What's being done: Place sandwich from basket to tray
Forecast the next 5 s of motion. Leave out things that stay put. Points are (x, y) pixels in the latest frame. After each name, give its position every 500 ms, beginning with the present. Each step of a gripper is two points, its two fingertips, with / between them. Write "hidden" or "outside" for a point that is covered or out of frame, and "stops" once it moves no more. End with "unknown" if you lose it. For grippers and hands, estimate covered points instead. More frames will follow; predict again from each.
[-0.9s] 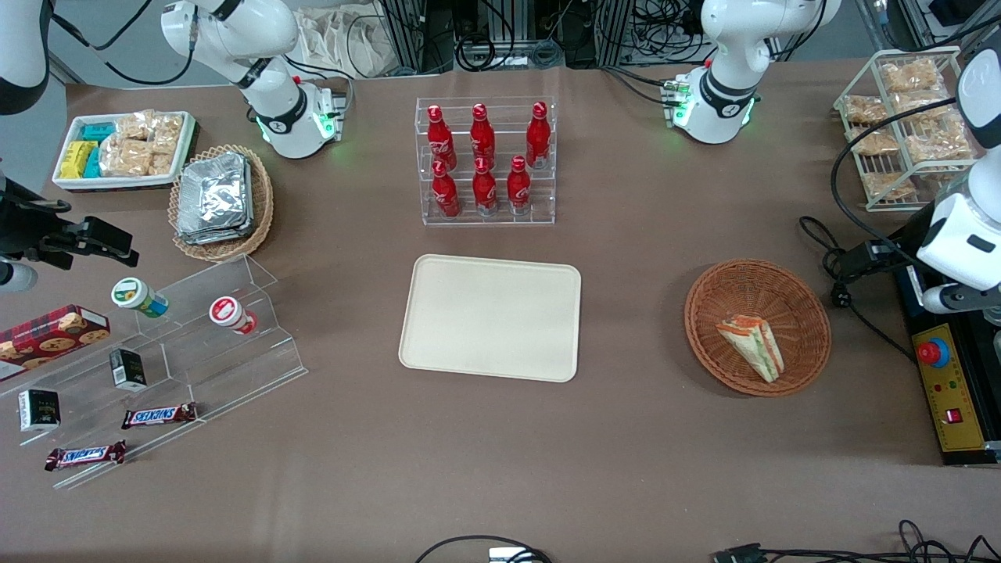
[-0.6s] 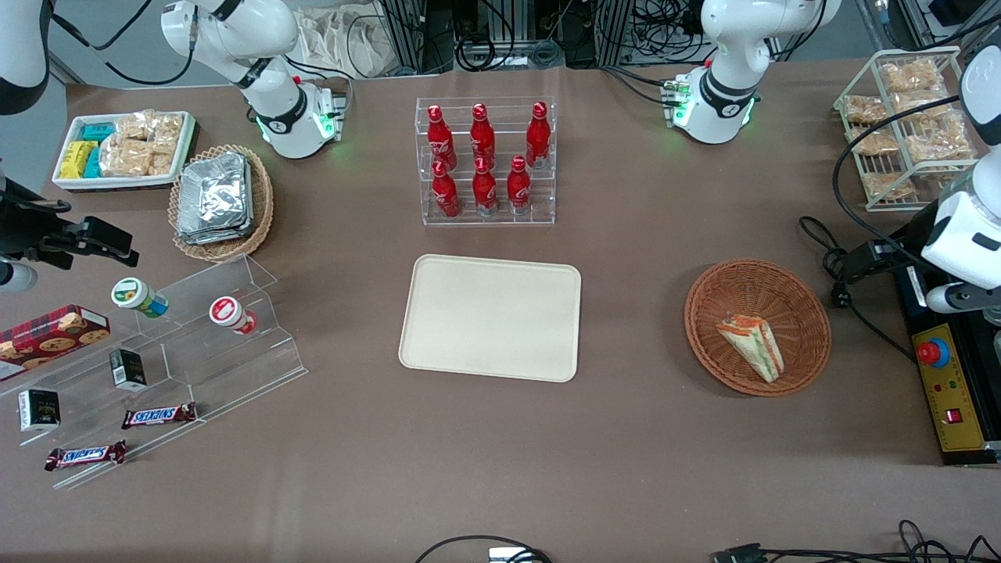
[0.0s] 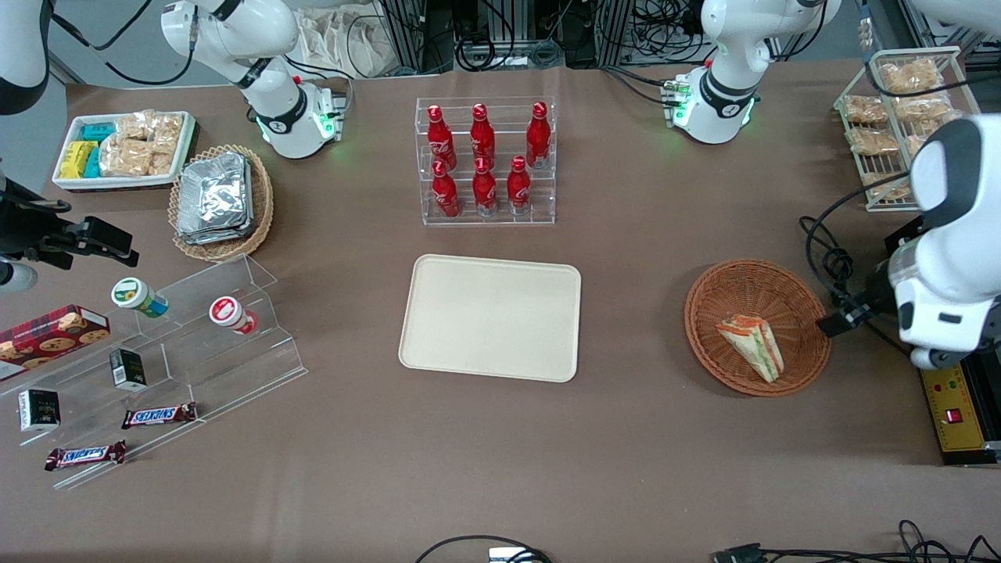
wrapped triangular sandwich: (754, 344) (754, 344) (754, 344) (754, 344) (754, 343) (744, 335) (686, 316) (628, 297) hidden hidden hidden
gripper: (823, 325)/(867, 294) (776, 347)/(802, 310) (771, 351)/(793, 314) (750, 356)/(773, 320) (736, 353)/(758, 322) (755, 333)/(765, 318) (772, 317)/(780, 310) (626, 303)/(635, 301) (552, 297)/(561, 298) (543, 318)/(551, 320) (534, 324)/(557, 323)

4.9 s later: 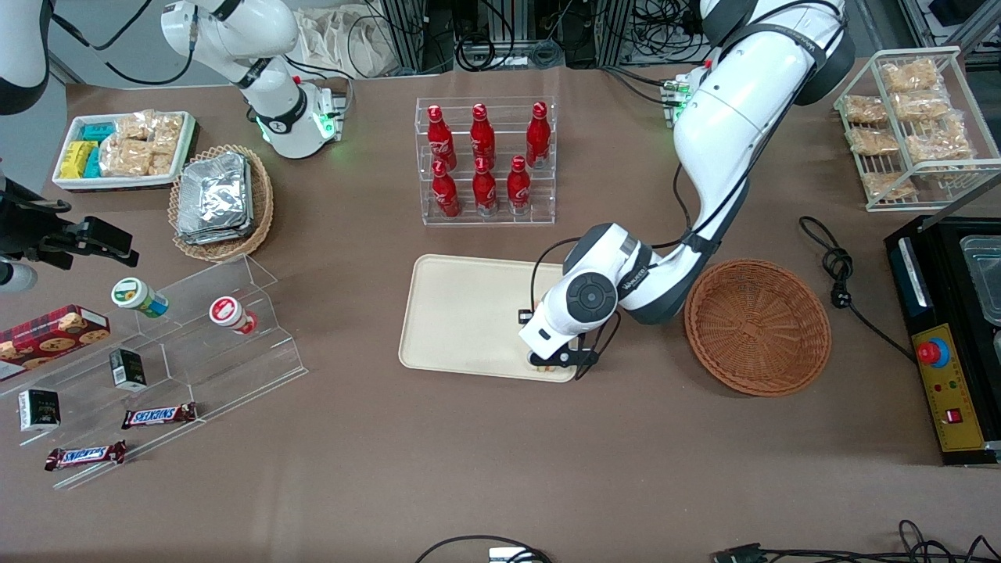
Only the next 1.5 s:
gripper: (538, 322)/(552, 322) (533, 325)/(576, 321) (610, 306)/(660, 302) (725, 256)/(783, 253)

